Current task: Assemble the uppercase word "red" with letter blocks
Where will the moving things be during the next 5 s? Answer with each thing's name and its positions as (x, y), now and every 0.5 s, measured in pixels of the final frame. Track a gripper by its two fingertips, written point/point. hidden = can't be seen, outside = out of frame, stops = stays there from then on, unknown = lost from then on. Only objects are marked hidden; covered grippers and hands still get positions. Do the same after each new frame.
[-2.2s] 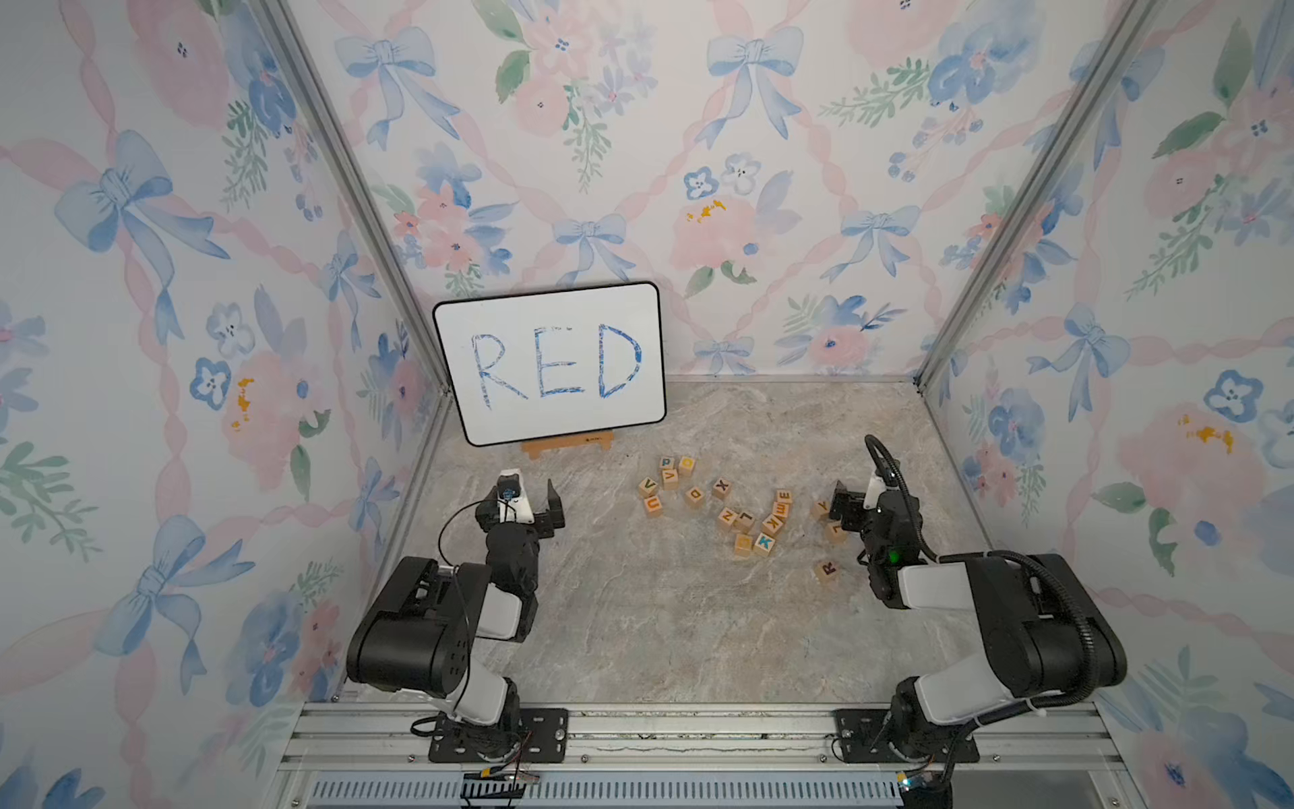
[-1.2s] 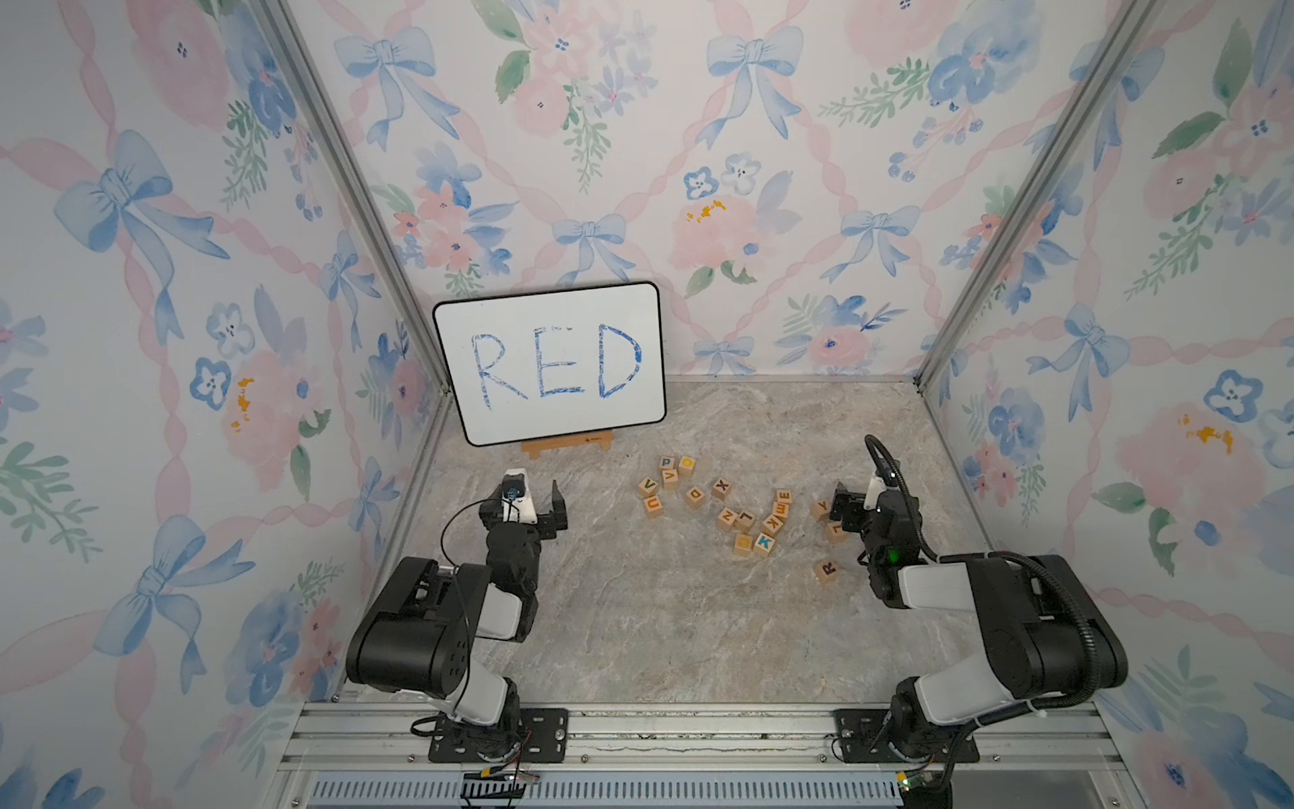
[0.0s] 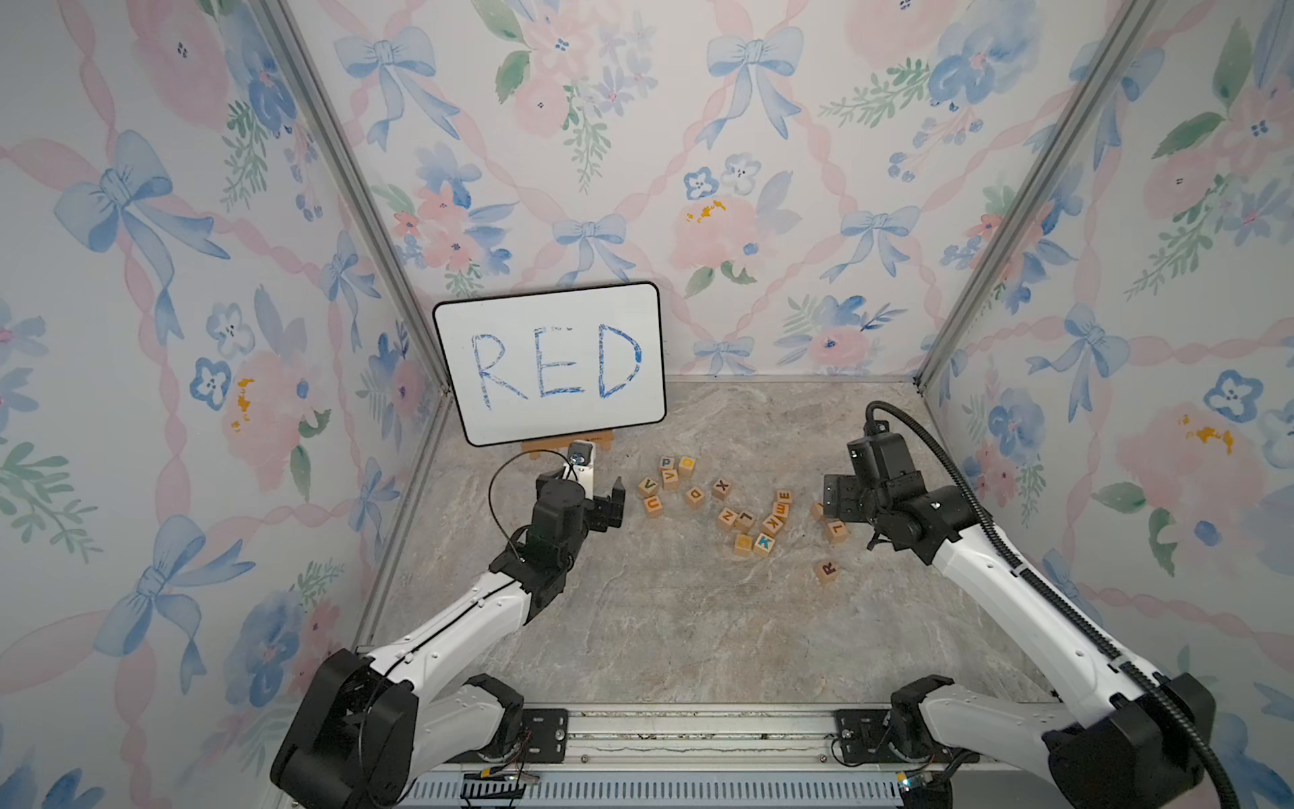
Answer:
wooden letter R block: (827, 570) (827, 570) (827, 570) (827, 570) (827, 569) hidden hidden hidden hidden (623, 549) (623, 550)
robot's left gripper: (567, 470)/(619, 480) (607, 494)/(660, 507) (635, 519)/(686, 539) (642, 515)/(692, 534) (642, 512)/(693, 532) (639, 508)/(690, 528) (611, 499)/(665, 515) (580, 504)/(636, 517) (554, 504)/(613, 514) (545, 509)/(605, 519) (542, 505)/(602, 513)
robot's right gripper: (833, 488)/(890, 490) (818, 543)/(875, 543) (803, 570)/(844, 571) (815, 564)/(847, 566) (819, 570)/(833, 571) (806, 555)/(820, 556) (770, 523)/(785, 525) (700, 521)/(714, 523) (635, 531)/(649, 533) (606, 550)/(631, 553) (593, 546)/(640, 548)

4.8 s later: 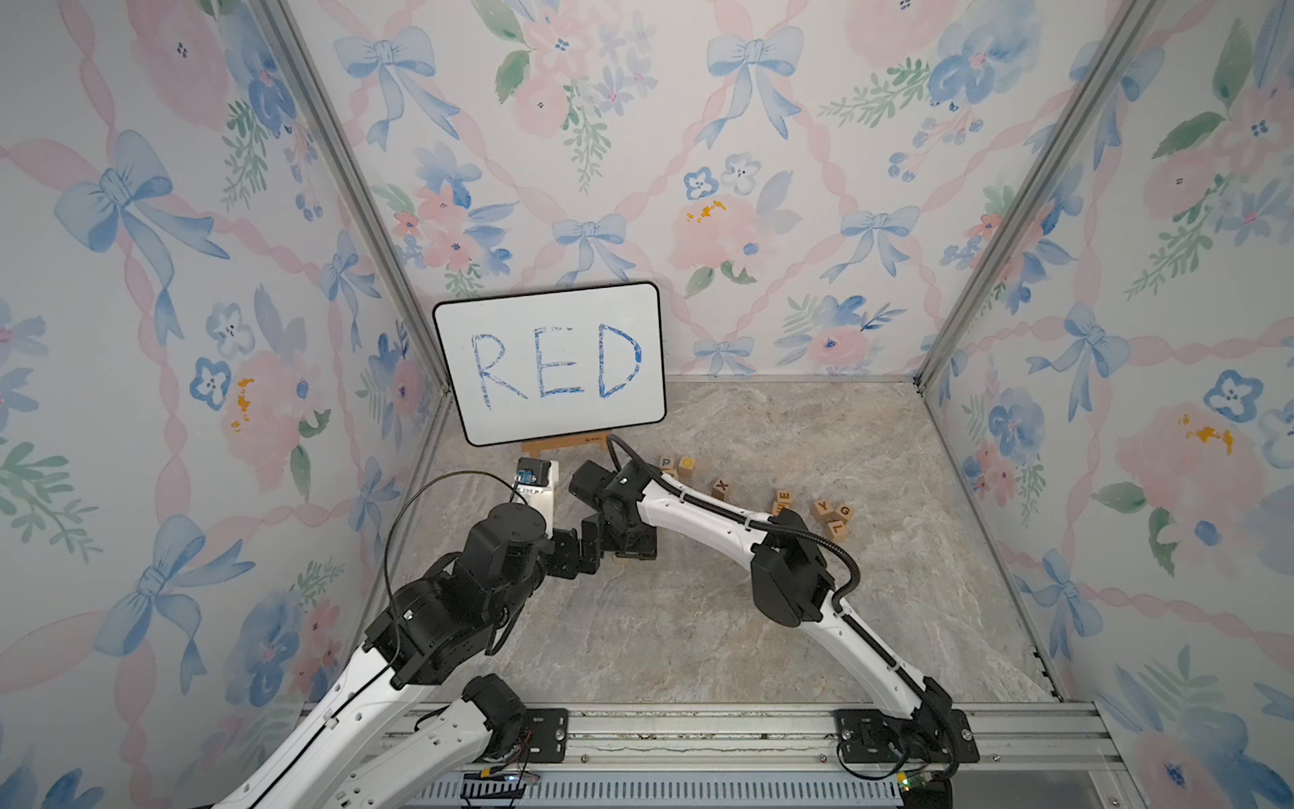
robot's left gripper: (543, 507)/(603, 516) (544, 504)/(605, 511) (560, 512)/(619, 517) (573, 531)/(628, 533) (576, 556)/(627, 538) (589, 569)/(626, 531) (609, 572)/(627, 533) (616, 567)/(629, 539) (619, 562)/(628, 543) (618, 556)/(631, 542) (605, 536)/(623, 531)
robot's right gripper: (601, 551)/(635, 554) (591, 534)/(640, 537) (623, 526)/(671, 530) (671, 512)/(720, 514) (685, 529)/(733, 518) (688, 543)/(733, 522) (695, 546)/(740, 525) (701, 541)/(747, 522) (710, 538)/(756, 521) (712, 538)/(757, 521) (696, 540)/(741, 523)

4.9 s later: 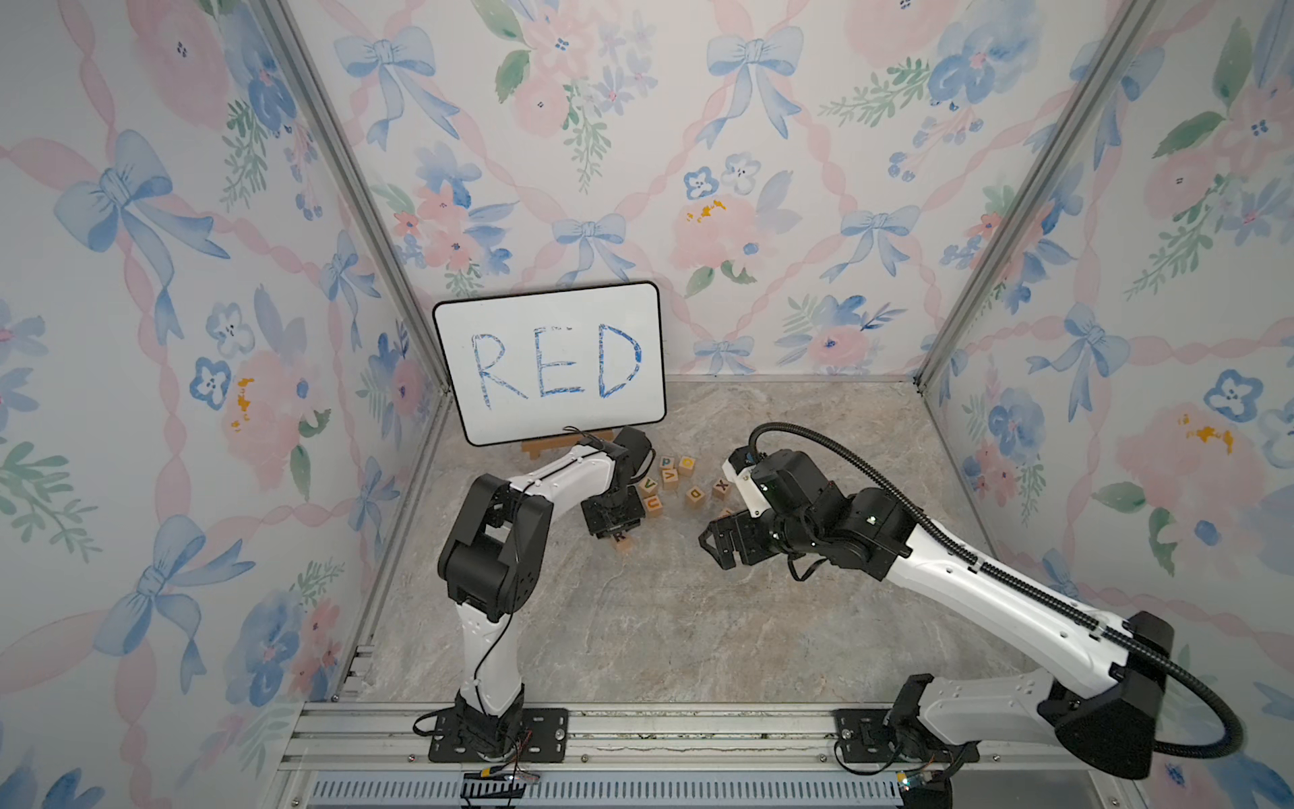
robot's left gripper: (609, 537)/(626, 531) (581, 542)/(625, 537) (590, 559)/(622, 540) (601, 559)/(620, 542) (602, 551)/(615, 543) (596, 528)/(611, 528) (594, 536)/(610, 538) (575, 538)/(618, 543) (582, 515)/(631, 517) (614, 501)/(663, 502) (629, 495)/(679, 495)
robot's right gripper: (700, 540)/(745, 522) (682, 542)/(726, 524) (686, 553)/(729, 535) (685, 554)/(729, 535) (677, 552)/(720, 531) (671, 556)/(713, 534) (672, 558)/(714, 534) (672, 558)/(714, 534) (679, 550)/(722, 529) (710, 534)/(757, 522) (740, 515)/(789, 512)

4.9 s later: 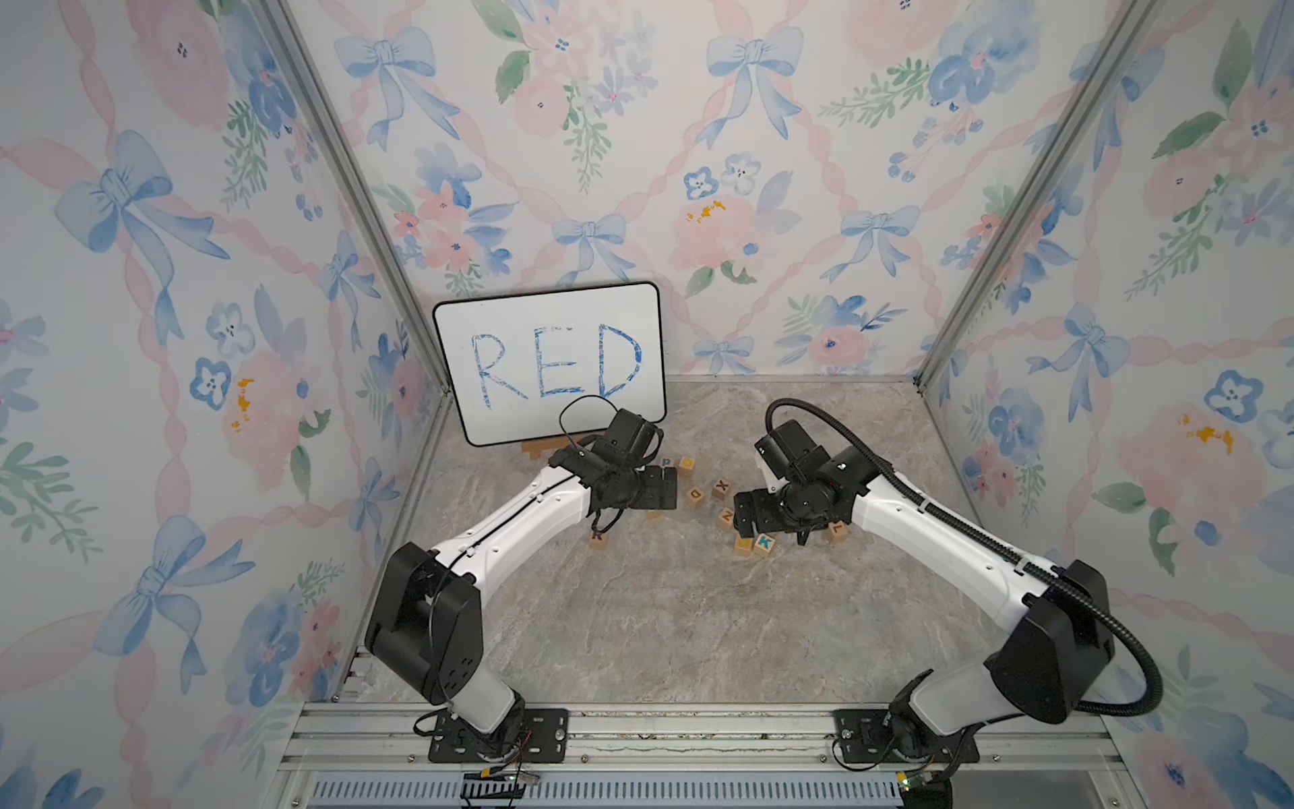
robot's left gripper: (625, 493)/(675, 493) (651, 492)/(699, 498) (685, 499)/(731, 511) (691, 492)/(736, 507) (691, 493)/(736, 507) (686, 493)/(731, 507) (671, 498)/(717, 513) (650, 509)/(695, 524) (636, 514)/(681, 530) (625, 522)/(670, 537) (623, 522)/(669, 536)
robot's right gripper: (735, 521)/(784, 517) (758, 502)/(807, 502) (771, 496)/(802, 498) (771, 491)/(794, 494) (778, 493)/(791, 495) (782, 485)/(795, 489) (767, 482)/(780, 489) (709, 508)/(721, 515) (659, 533)/(671, 539) (648, 541)/(659, 547) (633, 537)/(663, 553)

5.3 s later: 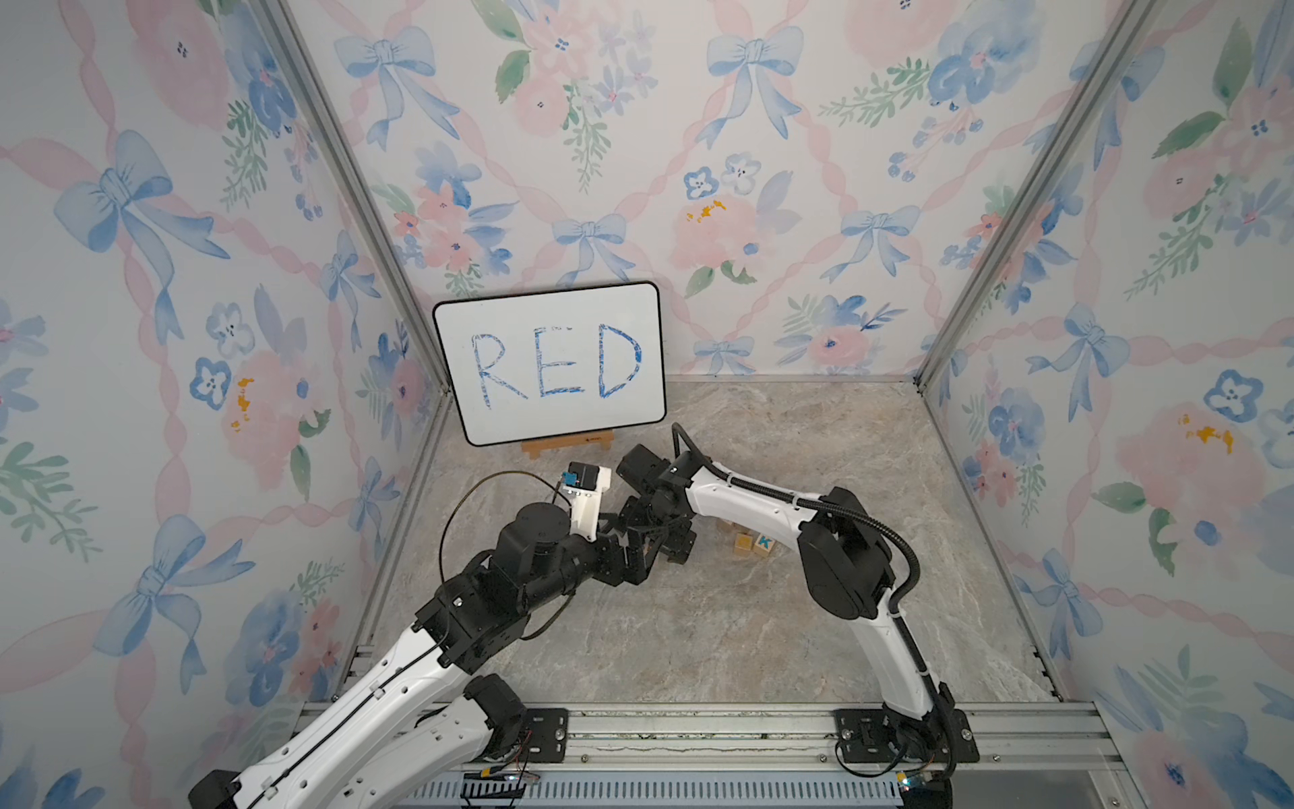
robot's left gripper: (619, 518)/(666, 531) (603, 507)/(651, 506) (607, 530)/(651, 510) (617, 565)/(649, 524) (620, 540)/(663, 513) (636, 534)/(674, 535) (636, 543)/(666, 551) (643, 543)/(668, 550) (642, 548)/(661, 554) (644, 549)/(657, 553) (645, 532)/(656, 540)
robot's right gripper: (622, 532)/(663, 555) (631, 518)/(672, 543) (680, 502)/(725, 517) (725, 492)/(773, 499) (737, 502)/(785, 506) (754, 514)/(801, 512) (760, 510)/(806, 510) (765, 508)/(812, 511) stops

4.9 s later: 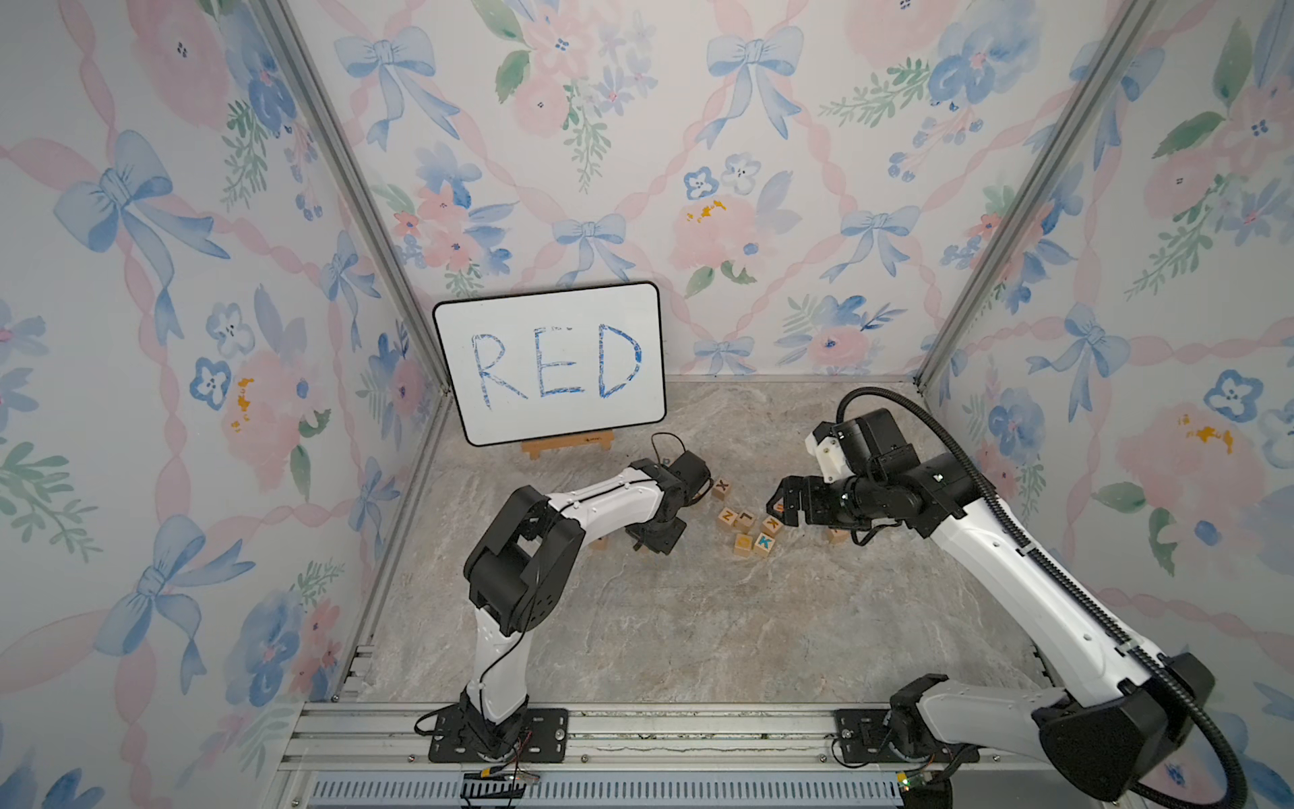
wooden letter E block: hidden (661, 540) (661, 540) (661, 540) (661, 540) (661, 540) (661, 540) hidden hidden (631, 540) (631, 540)
robot's left gripper: (643, 535)/(655, 542) (664, 534)/(674, 544) (656, 516)/(688, 544) (651, 516)/(700, 522) (653, 539)/(682, 528) (647, 544)/(672, 534) (649, 544)/(666, 539) (646, 540)/(661, 539) (627, 540)/(642, 540) (614, 539)/(653, 541) (621, 505)/(670, 504)

